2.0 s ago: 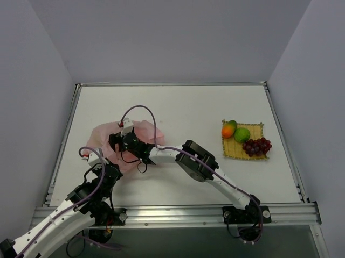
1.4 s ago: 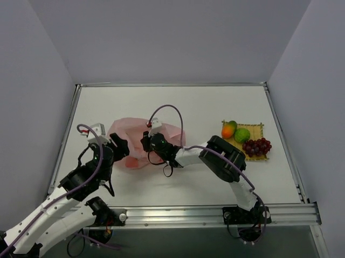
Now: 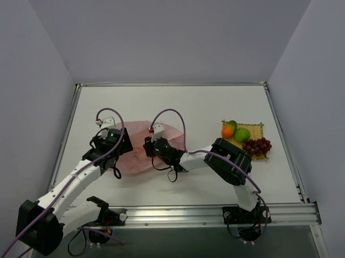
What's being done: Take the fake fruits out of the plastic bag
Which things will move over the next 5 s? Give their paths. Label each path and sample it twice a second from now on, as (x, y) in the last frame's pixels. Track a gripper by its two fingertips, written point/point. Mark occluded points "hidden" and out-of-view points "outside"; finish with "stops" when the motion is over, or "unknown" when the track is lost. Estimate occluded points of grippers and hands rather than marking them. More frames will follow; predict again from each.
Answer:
pink plastic bag: (143, 146) (145, 147) (152, 148) (156, 149) (148, 149) (144, 149) (147, 144) (149, 147) (149, 146) (147, 143) (149, 141)
yellow-green fake apple: hidden hidden hidden (139, 142) (125, 140) hidden hidden hidden hidden hidden hidden
robot's left gripper: (110, 148)/(127, 143) (119, 152)/(119, 152) (132, 153)/(132, 153) (133, 155)/(133, 155) (130, 163)/(130, 163) (132, 165)/(132, 165) (126, 152)/(138, 147) (102, 154)/(114, 148) (107, 152)/(117, 146) (112, 150)/(112, 150) (121, 146)/(121, 146)
robot's right gripper: (144, 145)/(147, 144) (154, 147)/(156, 146) (165, 136)/(168, 135) (144, 144)/(156, 139) (128, 139)/(142, 134) (115, 150)/(127, 143) (130, 145)/(136, 142) (134, 144)/(141, 141) (133, 145)/(142, 139) (126, 147)/(136, 138) (121, 148)/(132, 136)

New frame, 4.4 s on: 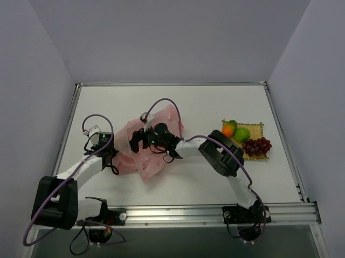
pink plastic bag: (147, 143) (149, 141) (152, 144) (152, 145) (141, 141) (137, 140) stops
yellow-green fake apple: hidden hidden hidden (149, 140) (179, 126) hidden hidden hidden hidden (233, 146) (233, 146)
robot's left gripper: (111, 151)/(111, 151) (120, 146)/(120, 146) (121, 146)/(121, 146) (117, 138)/(117, 138) (104, 123)/(104, 123) (93, 124)/(105, 113) (86, 125)/(102, 115) (103, 152)/(118, 146) (102, 155)/(118, 150) (108, 140)/(125, 143) (93, 144)/(112, 149)
robot's right gripper: (126, 145)/(136, 137) (121, 147)/(132, 136) (127, 148)/(135, 140) (141, 146)/(151, 139) (164, 131)/(176, 127) (221, 129)/(232, 134) (225, 143)/(236, 150) (229, 144)/(239, 152) (226, 136)/(239, 147) (223, 129)/(240, 136) (230, 129)/(247, 131)

